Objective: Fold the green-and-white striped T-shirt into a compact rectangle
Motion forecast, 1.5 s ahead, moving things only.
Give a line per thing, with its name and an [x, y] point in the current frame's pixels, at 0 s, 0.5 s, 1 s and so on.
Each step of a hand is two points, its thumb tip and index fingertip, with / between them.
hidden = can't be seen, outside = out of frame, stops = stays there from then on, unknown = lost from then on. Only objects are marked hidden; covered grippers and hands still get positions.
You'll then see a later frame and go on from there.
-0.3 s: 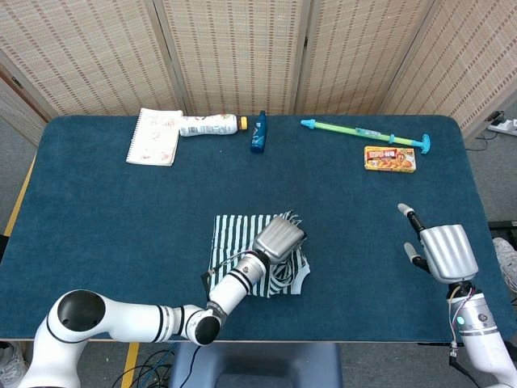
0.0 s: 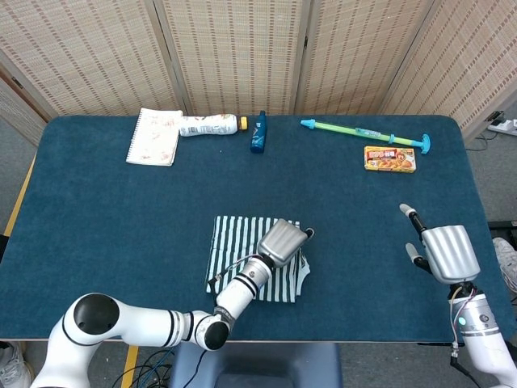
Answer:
left robot hand: [302, 248]/[311, 232] [261, 242]/[284, 193] [183, 233]/[189, 180] [111, 262]/[107, 213]
right robot hand: [408, 245]/[402, 205] [410, 244]/[403, 205] [413, 250]/[406, 210] [423, 257]/[418, 215]

